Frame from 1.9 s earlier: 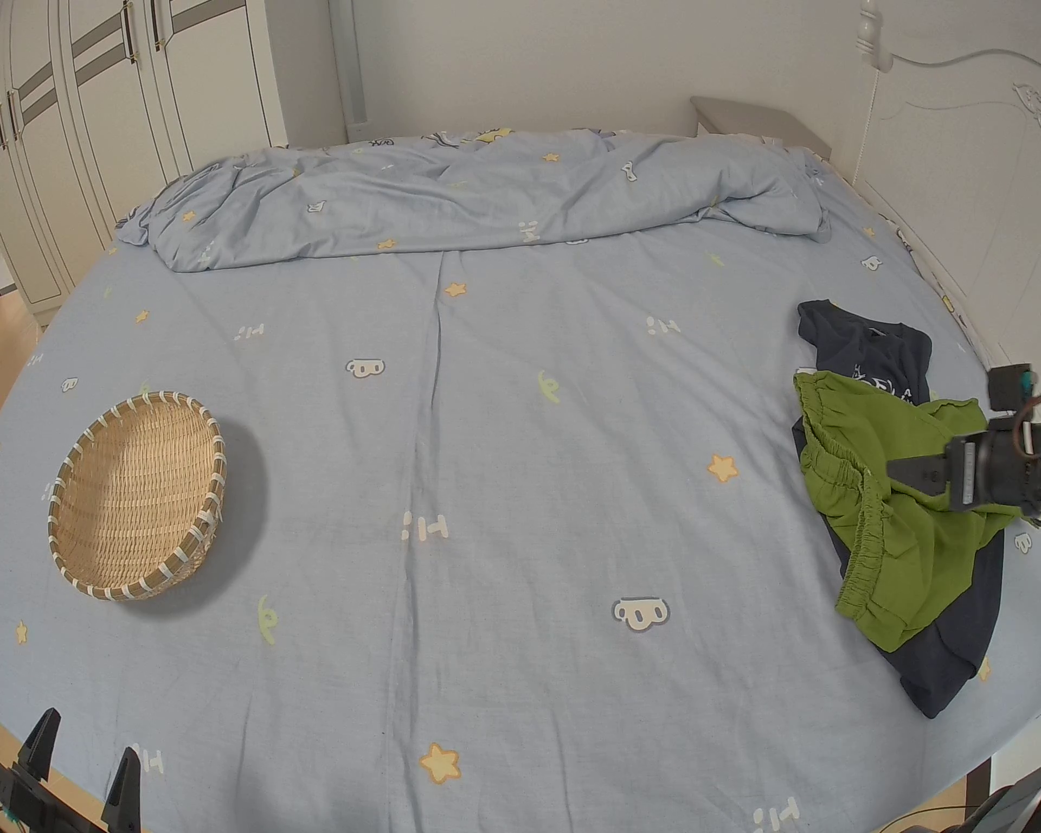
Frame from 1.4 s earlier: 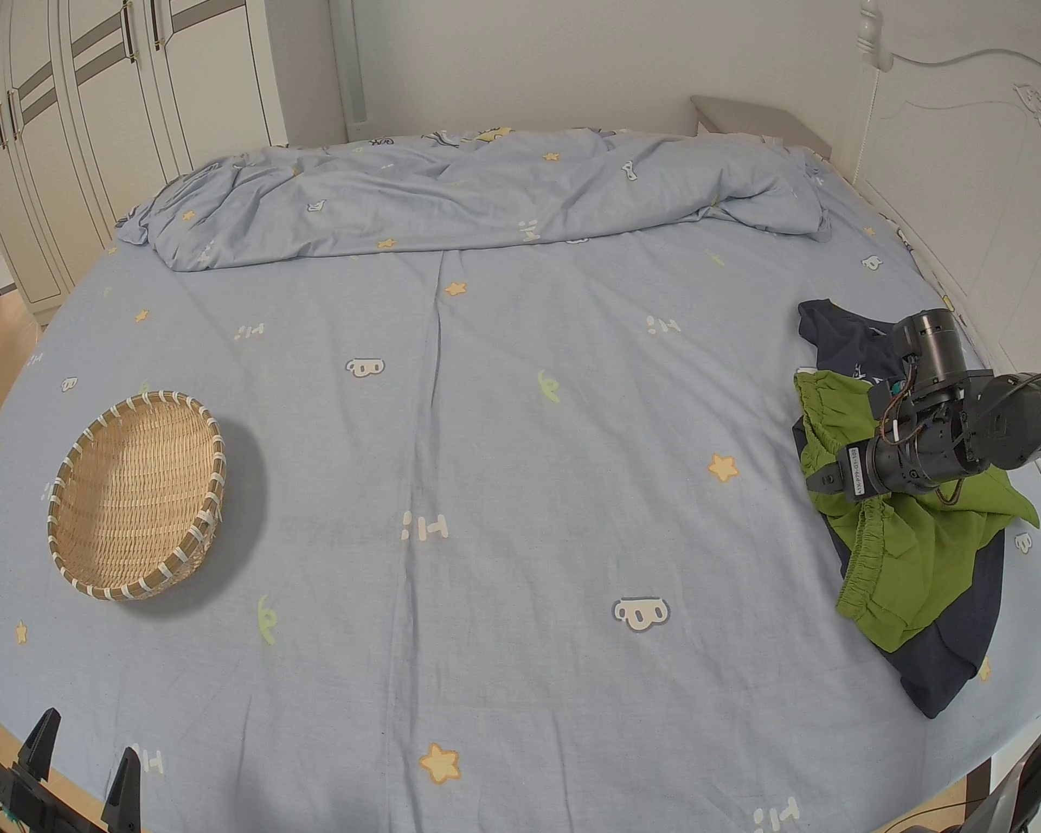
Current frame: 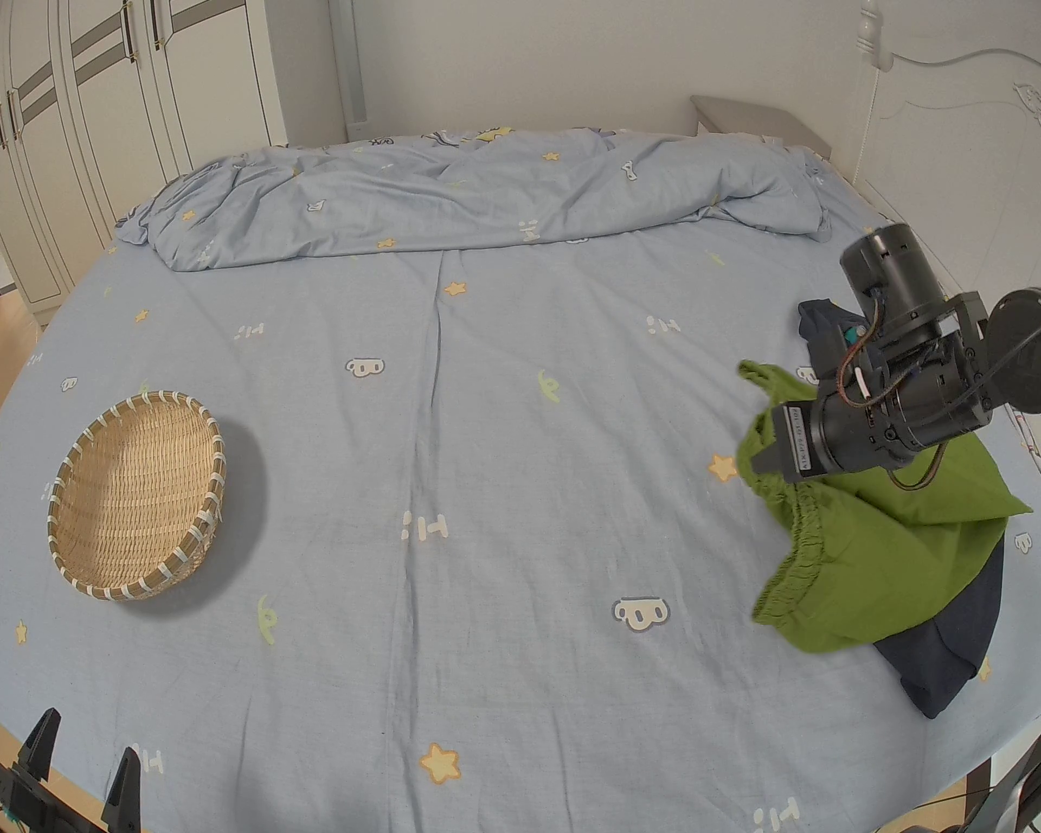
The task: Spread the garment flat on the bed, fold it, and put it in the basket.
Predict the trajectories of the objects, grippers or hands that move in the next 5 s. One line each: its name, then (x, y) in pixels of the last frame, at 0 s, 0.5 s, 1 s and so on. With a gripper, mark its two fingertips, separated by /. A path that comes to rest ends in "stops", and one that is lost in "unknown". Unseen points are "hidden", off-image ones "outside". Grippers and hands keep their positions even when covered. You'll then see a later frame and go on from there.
green shorts: (875, 514) (770, 554) (666, 594) (561, 634) stops
robot's left gripper: (56, 707)/(132, 748) (56, 707)/(132, 748) (56, 707)/(132, 747) (57, 707)/(132, 748) (31, 684)/(101, 726) (31, 626)/(52, 676) (237, 654)/(301, 676) (294, 705)/(348, 735) (307, 666)/(360, 689) (342, 676)/(391, 703) (358, 761)/(403, 810)
robot's right gripper: (747, 464)/(756, 463) (495, 459)/(510, 456) (404, 480)/(426, 477) (378, 576)/(497, 552) (556, 550)/(658, 538) (633, 537)/(724, 537) (726, 527)/(795, 546) (766, 526)/(825, 551) (773, 529)/(831, 553) stops

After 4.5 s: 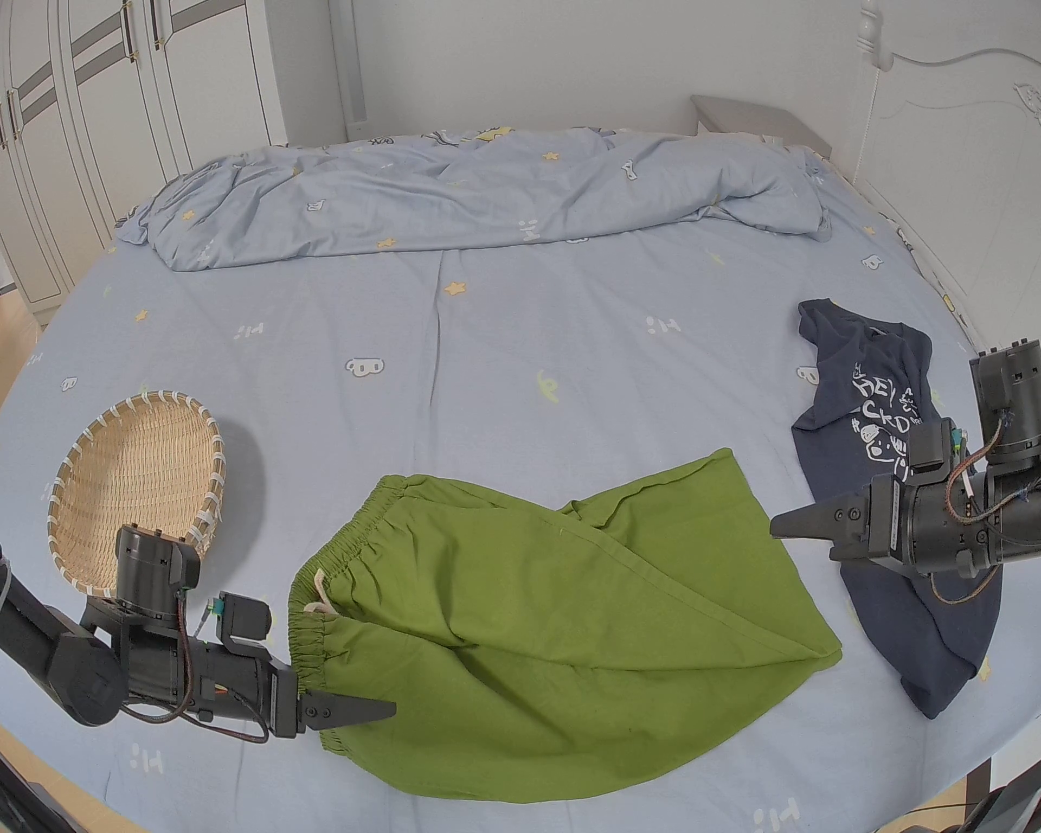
green shorts: (561, 634) (556, 641) (555, 644) (553, 645) (546, 642) (539, 633) (536, 627) (535, 626) (535, 626) (538, 626) (542, 647)
robot's left gripper: (342, 676)/(391, 703) (358, 761)/(403, 810) (338, 763)/(385, 807) (352, 776)/(357, 780) (306, 761)/(312, 762) (288, 723)/(293, 724) (282, 707)/(287, 707) stops
robot's right gripper: (774, 528)/(832, 552) (774, 528)/(832, 552) (776, 526)/(833, 550) (779, 523)/(835, 549) (801, 573)/(848, 586) (798, 679)/(838, 677) (777, 694)/(817, 683) (764, 704)/(803, 686) (762, 694)/(801, 675) (780, 687)/(784, 685) (808, 736)/(812, 734)

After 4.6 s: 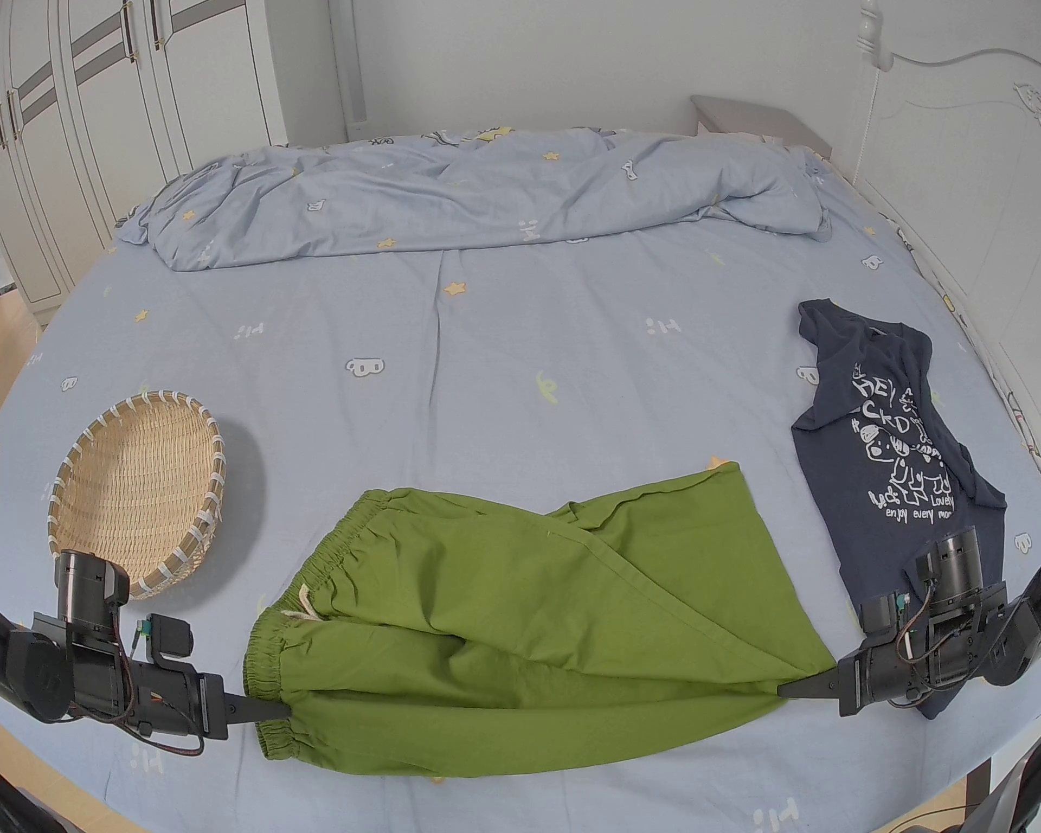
green shorts: (538, 626) (543, 652) (547, 678) (556, 691) (555, 691) (555, 691) (555, 691) (555, 691) (552, 688) (548, 681) (543, 675)
robot's left gripper: (281, 706)/(286, 706) (280, 712)/(285, 712) (267, 742)/(272, 743) (270, 769)/(290, 774) (247, 745)/(299, 757) (230, 580)/(282, 573) (315, 508)/(370, 495) (374, 534)/(431, 526) (403, 542)/(408, 541) (341, 487)/(346, 485) (330, 493)/(335, 491)
robot's right gripper: (781, 691)/(786, 689) (817, 741)/(822, 739) (825, 764)/(829, 761) (816, 780)/(823, 776) (806, 774)/(852, 744) (866, 611)/(908, 593) (835, 555)/(877, 540) (824, 565)/(867, 551) (824, 567)/(867, 554) (827, 565)/(871, 553) (824, 610)/(868, 601)

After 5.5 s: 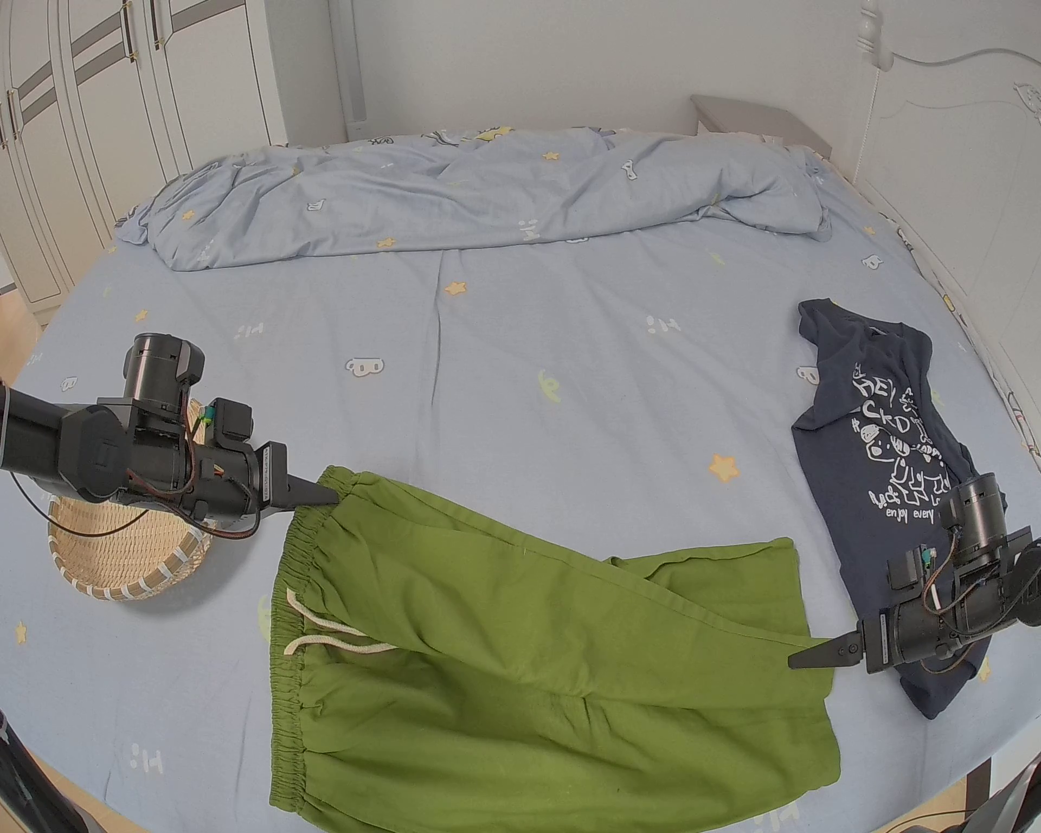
green shorts: (543, 675) (543, 675) (545, 670) (550, 645) (550, 613) (546, 603) (542, 596) (541, 598) stops
robot's left gripper: (330, 496)/(335, 494) (331, 500)/(335, 498) (326, 500)/(331, 497) (303, 477)/(307, 475) (291, 465)/(296, 463) (283, 453)/(288, 451) (275, 443)/(280, 441) (269, 438)/(274, 436) (250, 436)/(308, 422) (238, 455)/(301, 440) (235, 685)/(289, 680)
robot's right gripper: (792, 662)/(838, 650) (799, 666)/(812, 662) (810, 615)/(813, 614) (788, 449)/(792, 449) (749, 383)/(754, 382) (731, 370)/(736, 369) (721, 353)/(725, 352) (716, 358)/(720, 357) (684, 361)/(749, 356) (730, 413)/(799, 418) (801, 538)/(866, 542)

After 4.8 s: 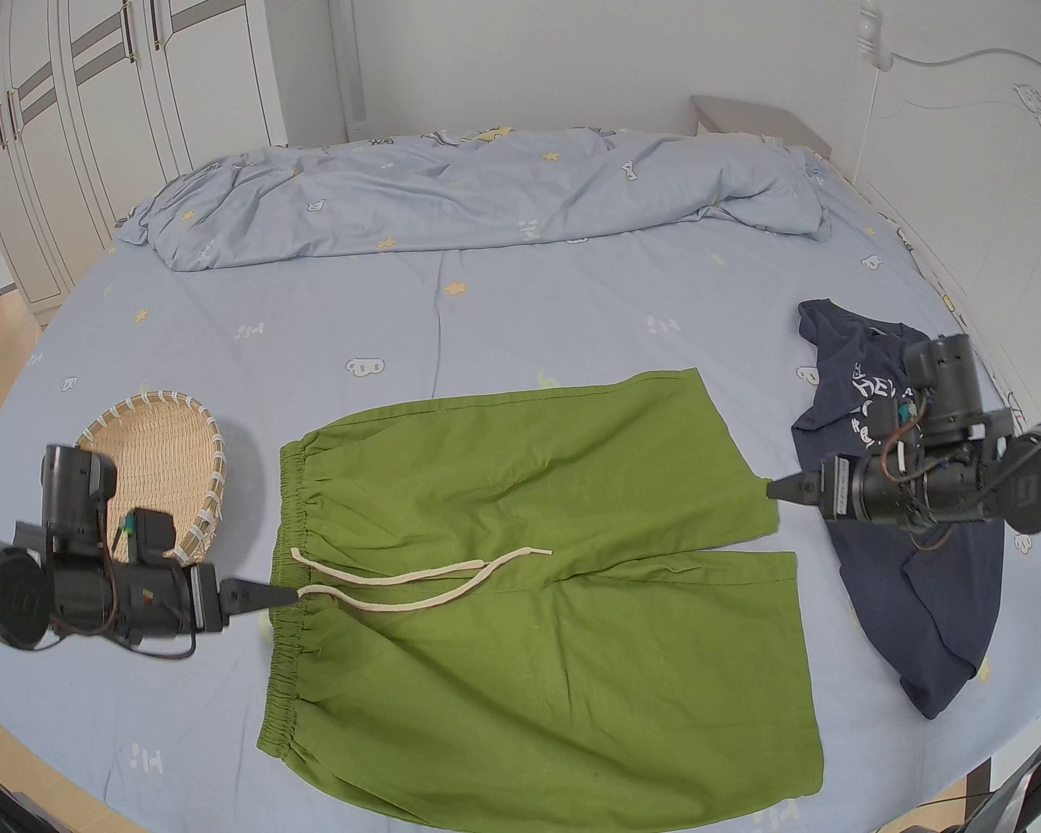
robot's left gripper: (237, 600)/(294, 590) (235, 735)/(288, 731) (263, 732)/(314, 728) (285, 728)/(332, 719) (295, 727)/(309, 724) (277, 739)/(282, 739) (262, 740)/(267, 740) stops
robot's right gripper: (770, 491)/(839, 496) (819, 551)/(881, 555) (827, 544)/(888, 548) (833, 538)/(893, 543) (836, 535)/(895, 540) (828, 592)/(887, 589) (804, 764)/(855, 747) (776, 801)/(825, 779) (747, 797)/(793, 780) (752, 800)/(785, 789) (795, 810)/(799, 809)

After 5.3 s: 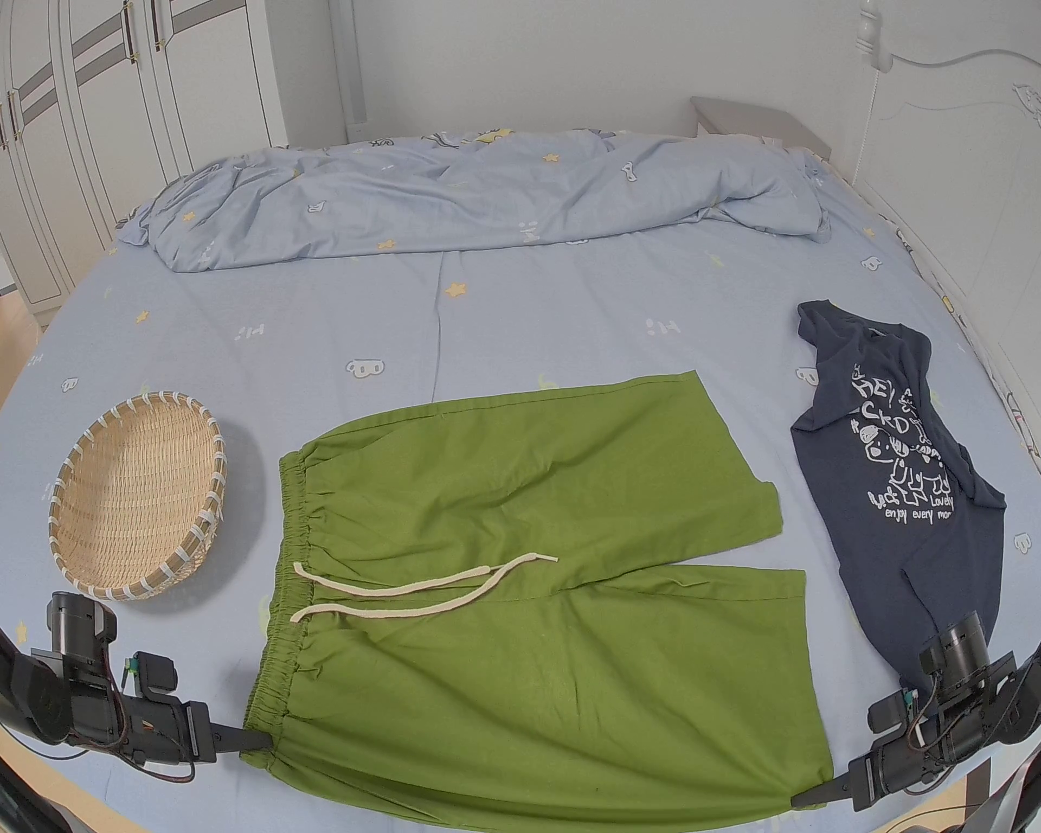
green shorts: (543, 610) (532, 574) (533, 500) (534, 483) (534, 482) (534, 487) (534, 489) (534, 487) (530, 483) stops
robot's left gripper: (261, 736)/(265, 736) (239, 672)/(243, 670) (217, 522)/(221, 518) (236, 473)/(240, 469) (255, 466)/(259, 462) (266, 472)/(270, 468) (268, 488)/(314, 452) (317, 458)/(368, 418) (321, 406)/(365, 358) (316, 415)/(358, 366) (262, 485)/(312, 458)
robot's right gripper: (799, 804)/(803, 802) (804, 669)/(809, 667) (787, 390)/(793, 391) (735, 348)/(741, 349) (738, 360)/(744, 361) (735, 386)/(741, 387) (691, 398)/(757, 410) (692, 405)/(760, 424) (722, 394)/(786, 422) (731, 381)/(792, 412) (751, 372)/(794, 411)

